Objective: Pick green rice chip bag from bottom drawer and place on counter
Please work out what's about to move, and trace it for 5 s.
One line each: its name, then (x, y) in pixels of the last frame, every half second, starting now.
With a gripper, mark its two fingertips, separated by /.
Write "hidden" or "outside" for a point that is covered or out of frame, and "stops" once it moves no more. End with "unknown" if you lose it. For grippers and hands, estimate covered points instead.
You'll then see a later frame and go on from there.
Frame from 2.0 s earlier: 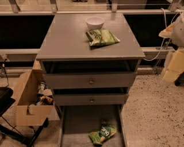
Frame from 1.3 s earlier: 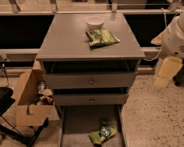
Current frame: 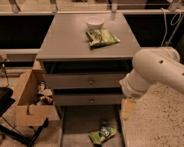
robot gripper with yellow fingers: (124, 120)/(120, 82) (115, 126)/(111, 90) (108, 131)/(102, 98) (103, 134)/(97, 105) (102, 136)/(95, 108) (104, 136)/(97, 109) (108, 136)/(100, 111) (109, 137)/(100, 114) (111, 138)/(101, 116) (113, 138)/(98, 120) (112, 137)/(99, 123)

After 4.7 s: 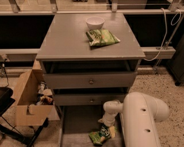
green rice chip bag: (103, 134) (103, 134) (103, 135) (103, 136) (103, 137) (105, 134) (105, 129) (104, 123) (104, 121) (103, 110) (104, 94)
robot gripper with yellow fingers: (113, 137)/(98, 121) (112, 137)/(99, 125) (110, 137)/(101, 128) (109, 137)/(102, 130) (109, 138)/(102, 131) (111, 135)/(105, 127) (111, 130)/(105, 122) (111, 124)/(105, 115) (111, 123)/(105, 113) (111, 112)/(104, 102) (113, 96)/(106, 85)

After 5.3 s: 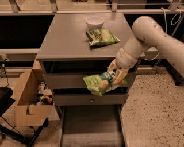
green rice chip bag: (105, 82) (105, 53) (95, 32) (81, 23) (70, 27) (67, 31) (65, 34) (67, 35) stops
robot gripper with yellow fingers: (114, 84)/(108, 72) (114, 56)/(110, 42) (103, 36)/(101, 23) (88, 27)/(88, 16) (76, 31)/(76, 22) (72, 35)/(72, 25) (70, 37)/(70, 28) (70, 39)/(70, 27) (69, 43)/(70, 23) (66, 32)/(68, 12) (65, 8)/(67, 0)

